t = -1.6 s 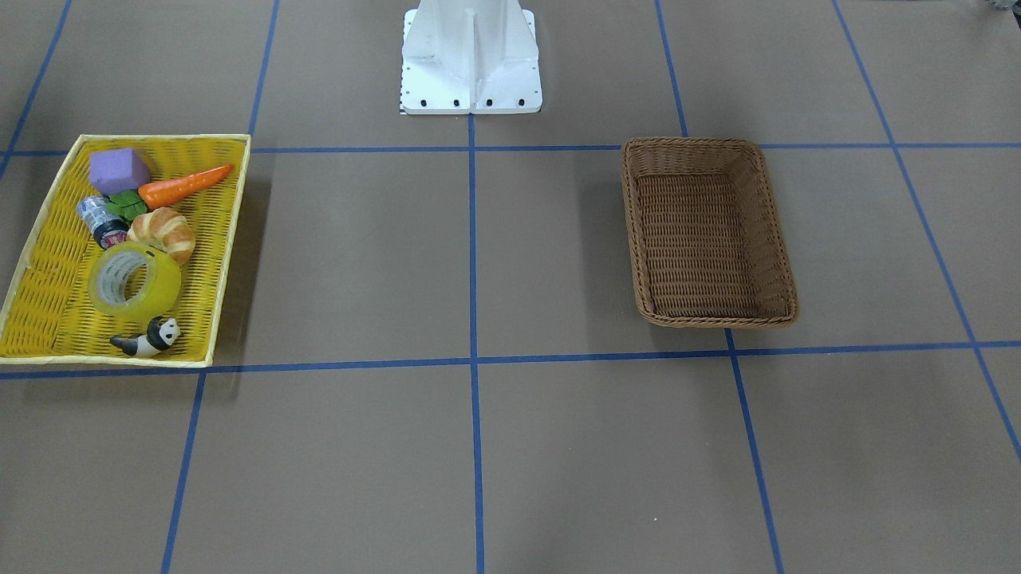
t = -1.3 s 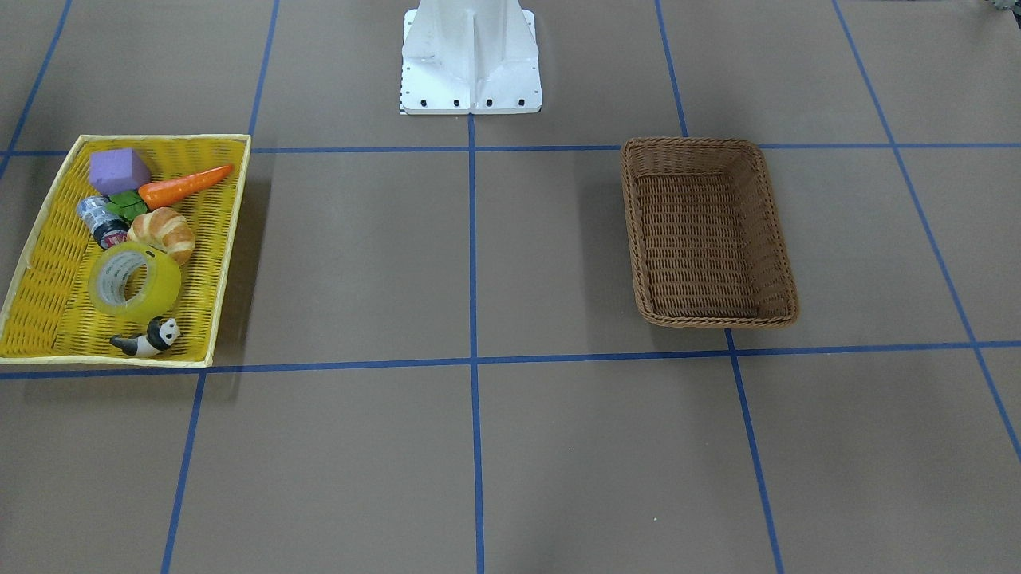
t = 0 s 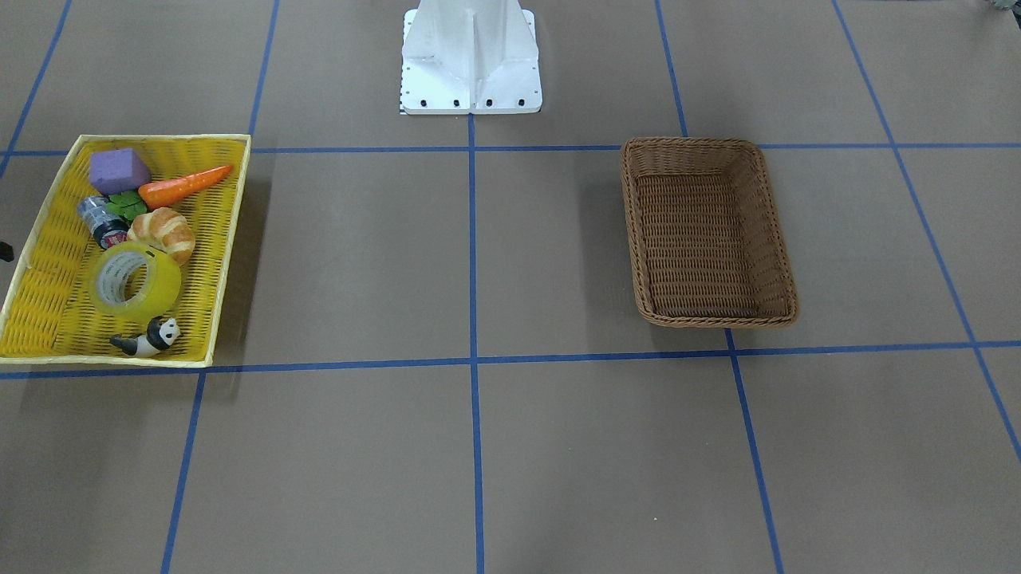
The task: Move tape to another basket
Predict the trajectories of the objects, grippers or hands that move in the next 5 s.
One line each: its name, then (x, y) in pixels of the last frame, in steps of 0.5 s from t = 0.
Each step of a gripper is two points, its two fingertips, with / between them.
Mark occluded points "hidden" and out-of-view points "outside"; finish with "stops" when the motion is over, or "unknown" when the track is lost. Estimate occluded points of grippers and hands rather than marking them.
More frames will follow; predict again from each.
yellow tape roll: (136, 281) (136, 281) (136, 281) (136, 281) (136, 281) (144, 270) (157, 253) (169, 237) (254, 224) (360, 212) (407, 142)
robot's left gripper: outside outside outside outside outside outside outside outside outside (978, 245)/(931, 238) (857, 220)/(818, 200)
robot's right gripper: (10, 263)/outside (96, 262)/(38, 297) (115, 275)/(60, 308) (121, 277)/(69, 307) (129, 276)/(80, 304) (123, 286)/(105, 296) (107, 281)/(96, 289) (129, 259)/(118, 269) (209, 240)/(196, 249) (341, 226)/(330, 235) (399, 159)/(390, 170)

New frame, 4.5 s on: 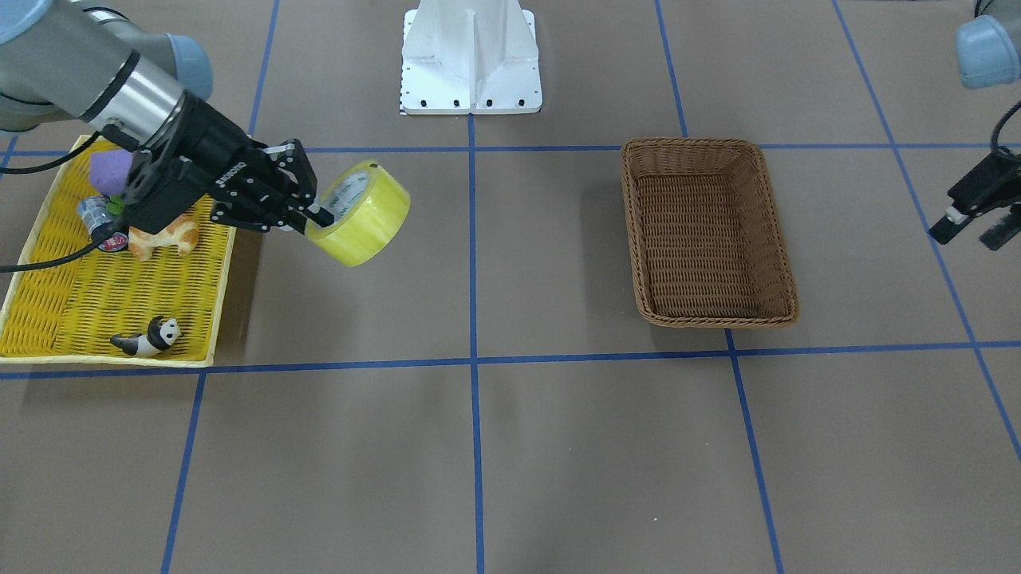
yellow tape roll: (359, 214) (406, 144) (446, 84) (465, 49) (474, 39) (479, 36) (484, 34) (488, 32) (494, 31) (500, 30) (512, 35)
robot's left gripper: (982, 245)/(934, 238) (860, 221)/(821, 202) (763, 171)/(736, 127) (660, 108)/(664, 35) (588, 73)/(608, 0) (541, 59)/outside (521, 53)/outside (515, 50)/outside (511, 46)/outside (503, 31)/(506, 4) (500, 9)/outside
robot's right gripper: (339, 228)/(327, 236) (398, 161)/(389, 171) (430, 105)/(425, 117) (457, 71)/(454, 84) (462, 66)/(459, 80) (468, 62)/(465, 75) (473, 59)/(469, 72) (481, 58)/(477, 71) (487, 57)/(483, 69) (491, 50)/(484, 74) (478, 36)/(464, 91)

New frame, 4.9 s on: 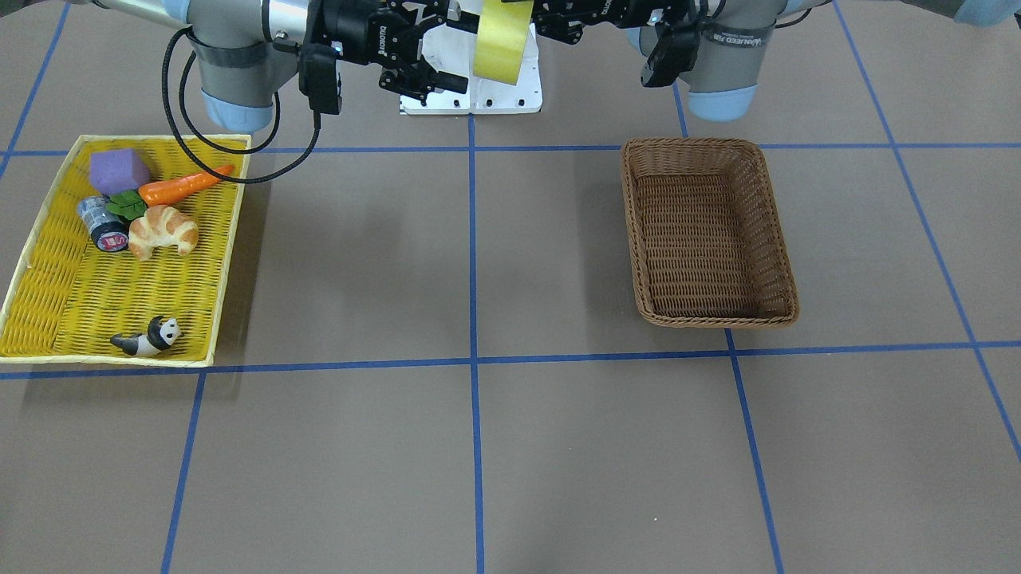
yellow tape roll: (504, 29) (555, 68) (620, 125) (666, 165) (699, 190) (732, 212) (759, 218) (780, 207) (761, 214) (729, 227) (697, 241)
robot's left gripper: (500, 11)/outside (530, 27)/(531, 12) (607, 119)/(603, 108) (659, 168)/(653, 160) (688, 186)/(681, 179) (713, 208)/(704, 201) (731, 217)/(719, 211) (753, 202)/(738, 198) (736, 204)/(722, 203) (704, 222)/(690, 221) (733, 233)/(679, 231)
robot's right gripper: (481, 34)/(467, 89) (420, 88)/(402, 141) (324, 165)/(291, 211) (272, 194)/(229, 225) (223, 238)/(173, 265) (113, 298)/(38, 331) outside outside outside outside outside

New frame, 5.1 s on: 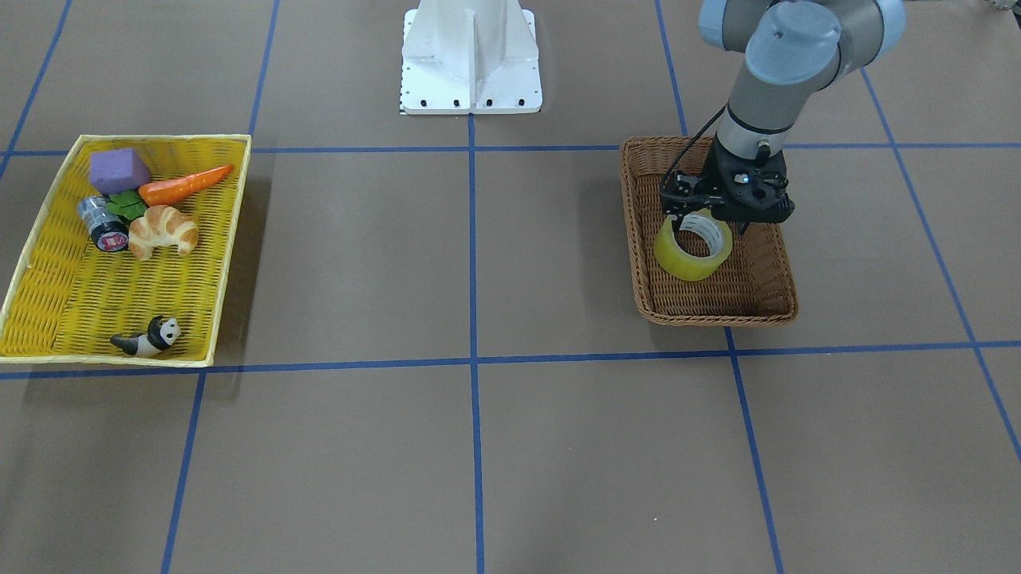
robot's left gripper: (738, 231)/(680, 228) (835, 212)/(769, 205) (993, 201)/(923, 195) outside/(999, 198) outside/(1008, 198) outside/(1019, 205) outside outside outside outside outside

